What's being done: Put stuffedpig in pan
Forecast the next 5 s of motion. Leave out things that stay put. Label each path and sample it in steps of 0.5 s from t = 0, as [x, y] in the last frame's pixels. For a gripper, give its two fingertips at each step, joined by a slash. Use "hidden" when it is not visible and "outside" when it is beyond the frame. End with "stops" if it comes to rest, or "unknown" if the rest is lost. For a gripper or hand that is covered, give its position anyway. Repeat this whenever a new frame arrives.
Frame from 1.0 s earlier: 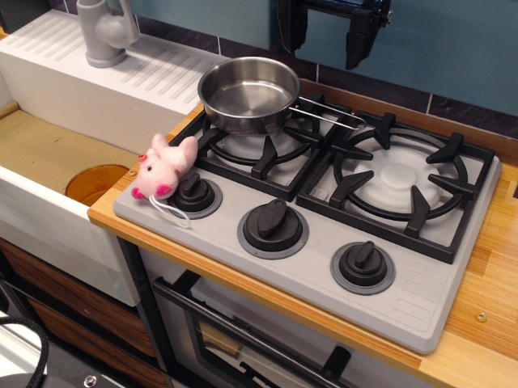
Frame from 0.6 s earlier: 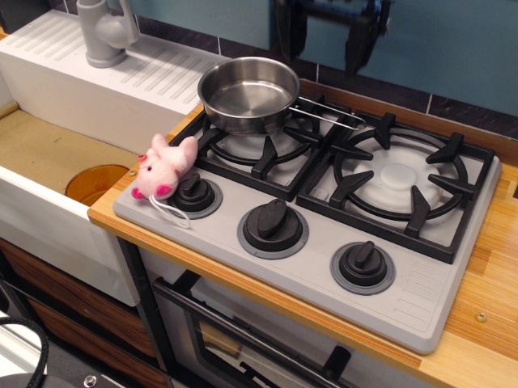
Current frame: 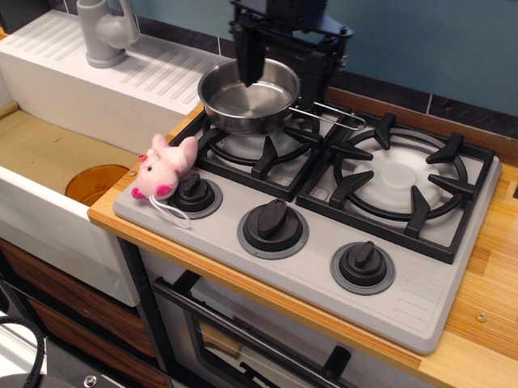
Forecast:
pink stuffed pig: [164, 167] [164, 167] [164, 167] [164, 167] [156, 168] [157, 162] [175, 129] [213, 92] [250, 55] [257, 64] [263, 73]
black robot gripper: [247, 87]/[305, 110] [204, 100]/[263, 123] [167, 122]/[220, 147] [141, 142]/[189, 165] [141, 158]/[180, 178] [151, 155]/[175, 167] [172, 122]/[195, 133] [209, 87]/[232, 97] [246, 52]/[270, 61] [249, 54]/[283, 66] [253, 56]/[296, 71]

